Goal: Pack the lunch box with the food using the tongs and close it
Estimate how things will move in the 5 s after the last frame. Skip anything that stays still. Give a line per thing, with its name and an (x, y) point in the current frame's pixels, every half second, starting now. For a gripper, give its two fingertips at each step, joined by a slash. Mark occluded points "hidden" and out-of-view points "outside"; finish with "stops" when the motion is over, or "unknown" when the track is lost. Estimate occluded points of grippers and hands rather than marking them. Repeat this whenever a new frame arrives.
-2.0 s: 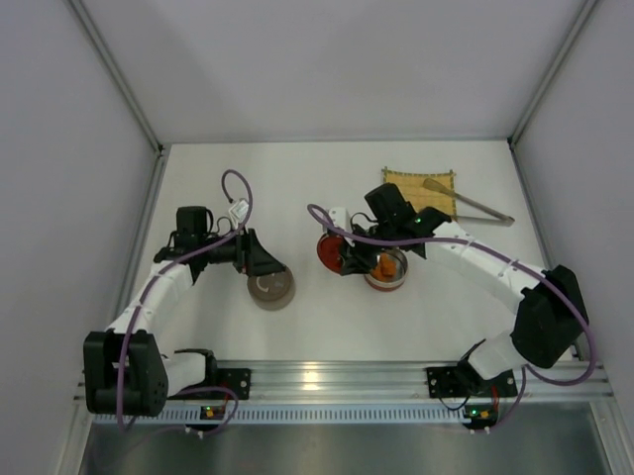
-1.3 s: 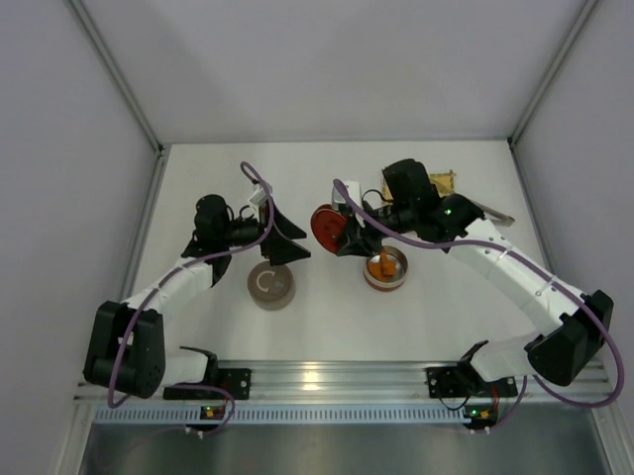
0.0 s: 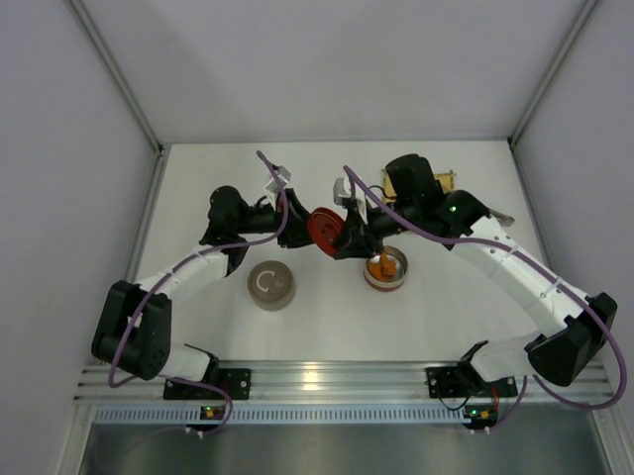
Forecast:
red round lid: (327, 233) (333, 223) (323, 229) (318, 225) (318, 225) (319, 224) (321, 218) (323, 213) stops
robot's left gripper: (330, 230)/(329, 237) (329, 228)/(329, 228) (317, 235)/(318, 235) (314, 229)/(315, 230) (314, 229)/(315, 229) (308, 226)/(317, 228) (314, 217)/(320, 218) (318, 213)/(322, 214) stops
robot's right gripper: (333, 255)/(333, 248) (357, 251)/(367, 222) (348, 235)/(365, 210) (323, 237)/(341, 215) (314, 230)/(321, 220) (316, 226)/(319, 223) (319, 216)/(322, 215) (321, 209)/(324, 209) (326, 205)/(328, 206) stops

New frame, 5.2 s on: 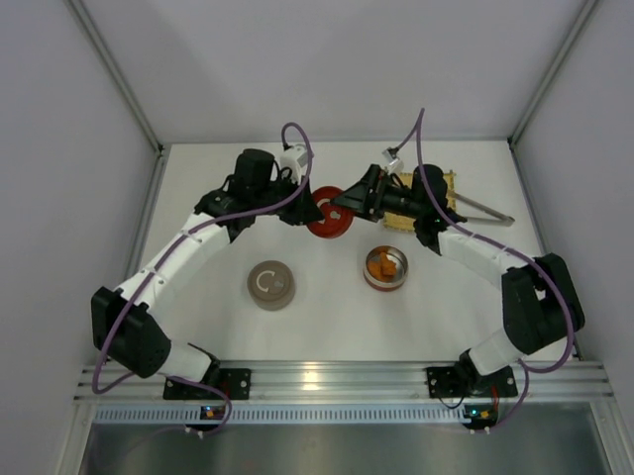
red round lid: (329, 212) (352, 239) (364, 252) (377, 254) (386, 259) (388, 261) (385, 264) (384, 267) stops
robot's left gripper: (322, 215)/(323, 216) (344, 240)/(346, 241) (361, 251)/(362, 251) (379, 254)/(381, 255) (384, 262)/(386, 262) (386, 263)/(388, 263) (382, 264)/(384, 265) (382, 268)/(384, 268) stops
robot's right gripper: (332, 199)/(343, 207) (471, 167)/(495, 172) (476, 199)/(506, 200) (480, 196)/(510, 201) (476, 198)/(502, 205) (476, 196)/(501, 204) (474, 197)/(498, 205) (474, 198)/(497, 206) stops

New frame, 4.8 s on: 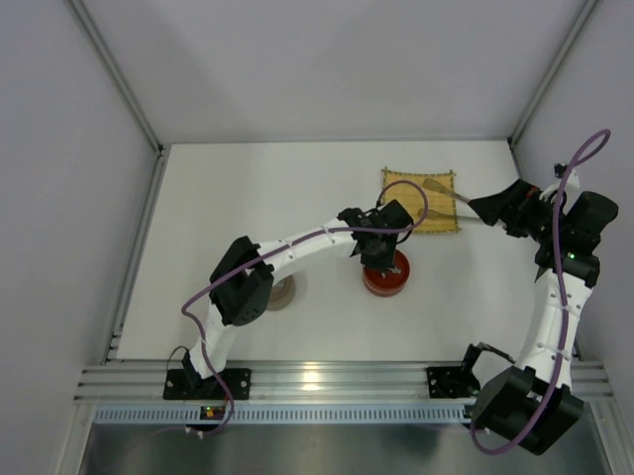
red round lid: (385, 271) (387, 273) (381, 284) (360, 291) (346, 288) (338, 285) (326, 292) (316, 307) stops
red steel lunch box bowl with food: (385, 274) (386, 276) (380, 287) (360, 294) (346, 291) (338, 288) (326, 295) (316, 310) (315, 317) stops
robot's left gripper: (383, 271)/(385, 271) (384, 273)/(386, 273) (376, 282)/(377, 283) (352, 287)/(352, 289) (334, 279)/(334, 281) (325, 279)/(324, 281) (318, 287)/(317, 289) (311, 291)/(306, 303) (313, 295)/(308, 308) (324, 287)/(319, 300) (264, 230)/(270, 238)
robot's right gripper: (472, 201)/(495, 209) (471, 201)/(494, 209) (469, 203)/(493, 210) (467, 207)/(491, 211) (461, 219)/(483, 220) (456, 227)/(476, 227) (454, 231)/(473, 230) (453, 233)/(472, 232) (452, 233)/(471, 233) (452, 234)/(471, 233) (432, 238)/(451, 234)

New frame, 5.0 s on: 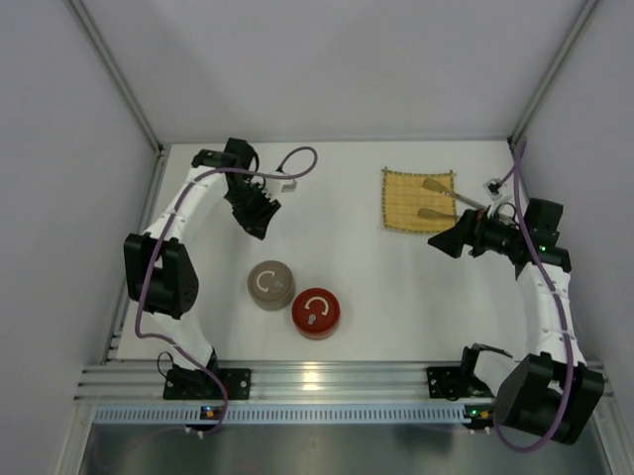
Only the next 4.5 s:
red round lid: (316, 312) (316, 312) (316, 312) (316, 312) (316, 312) (320, 311) (336, 307) (347, 305) stops
red steel lunch box bowl with food: (316, 317) (316, 317) (316, 317) (316, 317) (316, 317) (320, 316) (335, 312) (346, 309) stops
taupe lidded round container: (271, 285) (271, 285) (271, 287) (270, 296) (260, 322) (272, 325) (288, 313) (298, 305) stops
robot's left gripper: (260, 231)/(265, 239) (254, 248)/(260, 255) (258, 261)/(263, 268) (258, 277)/(259, 279) (248, 301)/(249, 303) (262, 301)/(264, 303) (285, 284)/(287, 286) (287, 276)/(295, 287) (281, 240)/(300, 264) (220, 234)/(250, 239)
robot's right gripper: (429, 239)/(448, 234) (423, 242)/(443, 237) (423, 242)/(443, 237) (424, 242)/(444, 237) (424, 242)/(444, 237) (424, 242)/(444, 237) (424, 243)/(444, 237) (424, 243)/(444, 237) (429, 227)/(452, 219) (436, 234)/(463, 226)

